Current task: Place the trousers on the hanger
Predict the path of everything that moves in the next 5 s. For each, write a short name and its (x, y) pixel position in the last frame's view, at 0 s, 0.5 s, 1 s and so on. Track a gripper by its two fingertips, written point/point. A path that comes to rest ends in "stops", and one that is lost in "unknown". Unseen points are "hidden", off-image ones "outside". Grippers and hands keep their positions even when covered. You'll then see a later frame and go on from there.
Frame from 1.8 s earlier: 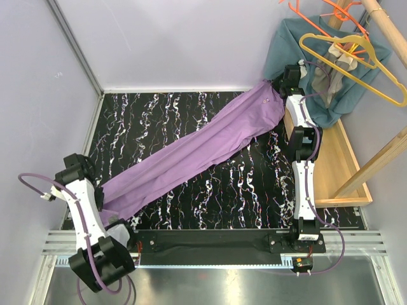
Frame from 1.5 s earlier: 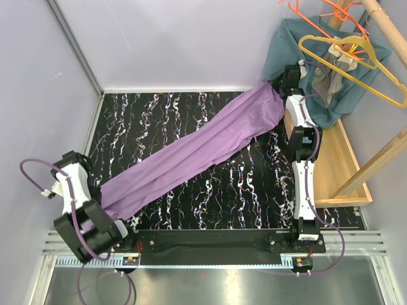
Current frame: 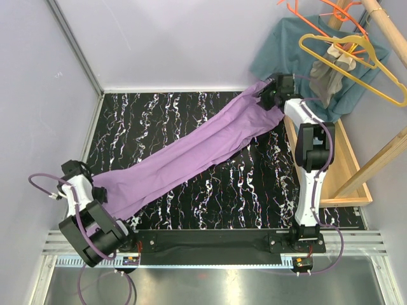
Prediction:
robot's left gripper: (102, 210)/(105, 203) (98, 209)/(100, 201) (102, 213)/(103, 208) (101, 211)/(102, 208) (93, 214)/(93, 207) (95, 220)/(95, 215) (95, 219)/(95, 217) (94, 218)/(94, 218) (87, 215)/(87, 215) (87, 218)/(87, 215) (85, 225)/(84, 219)
robot's right gripper: (253, 96)/(257, 103) (239, 100)/(244, 107) (239, 101)/(243, 108) (238, 101)/(242, 108) (237, 101)/(241, 107) (237, 100)/(240, 106) (237, 99)/(241, 105) (237, 98)/(241, 105) (237, 97)/(240, 103) (242, 95)/(245, 102) (244, 95)/(247, 102)

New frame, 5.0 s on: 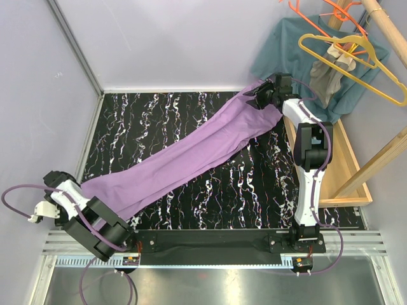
robot's left gripper: (85, 226)/(84, 219) (84, 228)/(83, 223) (86, 229)/(86, 226) (85, 226)/(85, 226) (85, 225)/(85, 225) (78, 227)/(78, 219) (83, 232)/(83, 225) (82, 229)/(81, 223) (80, 225)/(79, 225) (80, 224)/(80, 224) (72, 223)/(72, 223)

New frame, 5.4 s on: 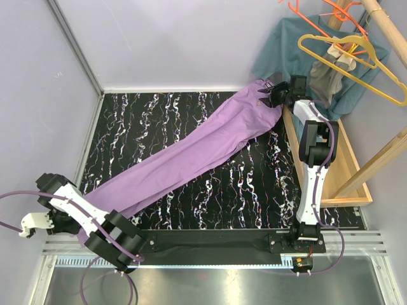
purple trousers: (188, 156) (188, 156) (188, 156) (186, 158) (184, 159) (171, 164) (172, 163) (174, 163) (175, 162) (174, 161) (177, 155)
yellow plastic hanger: (355, 64) (355, 65) (355, 65) (355, 64) (354, 65) (355, 64) (355, 64) (355, 65) (355, 65) (355, 65) (351, 75)
robot's left gripper: (75, 233)/(75, 233) (81, 243)/(76, 228) (104, 187)/(107, 180) (135, 172)/(139, 168) (138, 177)/(142, 172) (125, 179)/(130, 175) (115, 177)/(120, 172) (119, 174)/(125, 167) (121, 167)/(129, 159) (131, 159)/(138, 151) (169, 141)/(177, 134)
robot's right gripper: (258, 92)/(260, 99) (258, 93)/(260, 101) (256, 103)/(260, 110) (245, 103)/(256, 108) (246, 122)/(249, 123) (249, 144)/(252, 145) (258, 107)/(275, 116) (264, 111)/(278, 122) (262, 109)/(275, 121) (264, 94)/(264, 94) (264, 68)/(264, 68)

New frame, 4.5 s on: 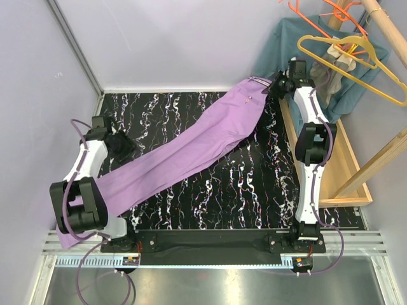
purple trousers: (174, 161) (177, 154) (189, 148) (193, 145) (196, 143) (203, 134) (197, 141) (187, 145) (172, 149) (163, 155) (162, 165)
yellow plastic hanger: (355, 65) (351, 76) (295, 159) (279, 161) (277, 161) stops
robot's left gripper: (133, 159)/(141, 151) (173, 141)/(180, 134) (210, 129)/(217, 121) (217, 127)/(224, 119) (181, 114)/(190, 108) (181, 141)/(190, 137) (165, 133)/(173, 128) (139, 146)/(147, 140) (133, 163)/(140, 155) (145, 163)/(149, 154) (122, 173)/(128, 162)
robot's right gripper: (263, 93)/(263, 93) (264, 66)/(264, 66) (273, 59)/(273, 59) (278, 59)/(278, 60) (276, 54)/(276, 54) (278, 32)/(278, 32) (255, 56)/(255, 56) (216, 73)/(216, 73) (170, 85)/(170, 85) (146, 108)/(146, 108) (126, 134)/(133, 136)

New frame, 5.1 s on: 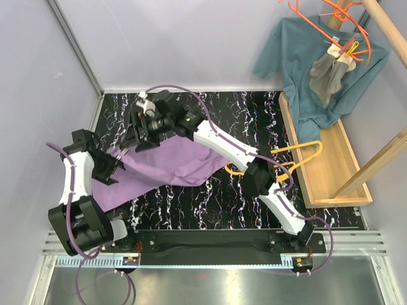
purple trousers: (162, 168) (164, 168) (165, 167) (165, 167) (165, 167) (165, 167) (165, 167) (165, 167) (175, 161) (187, 153) (196, 147)
yellow plastic hanger: (276, 162) (276, 162) (276, 162) (276, 162) (276, 162) (276, 162) (276, 162) (276, 162) (277, 162) (279, 162) (284, 162)
robot's left gripper: (118, 181)/(124, 170) (113, 196)/(119, 184) (108, 218)/(115, 204) (89, 212)/(95, 197) (81, 209)/(88, 193) (94, 190)/(103, 176) (95, 176)/(104, 162) (98, 176)/(107, 163) (98, 176)/(107, 163) (102, 172)/(111, 160) (122, 162)/(131, 144)
robot's right gripper: (121, 148)/(135, 150) (187, 130)/(205, 135) (183, 140)/(200, 146) (187, 147)/(204, 150) (198, 147)/(213, 150) (226, 133)/(242, 138) (212, 124)/(224, 132) (201, 125)/(217, 132) (209, 134)/(217, 136) (222, 131)/(222, 131) (241, 120)/(258, 127)

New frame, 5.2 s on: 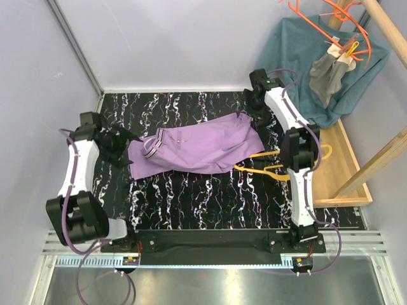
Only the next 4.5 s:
robot's left gripper: (132, 161)/(142, 141) (147, 150)/(160, 132) (147, 160)/(160, 143) (141, 173)/(149, 164) (131, 174)/(146, 157) (138, 168)/(154, 153) (141, 162)/(156, 148) (137, 163)/(153, 149) (139, 159)/(154, 146) (146, 156)/(159, 144)

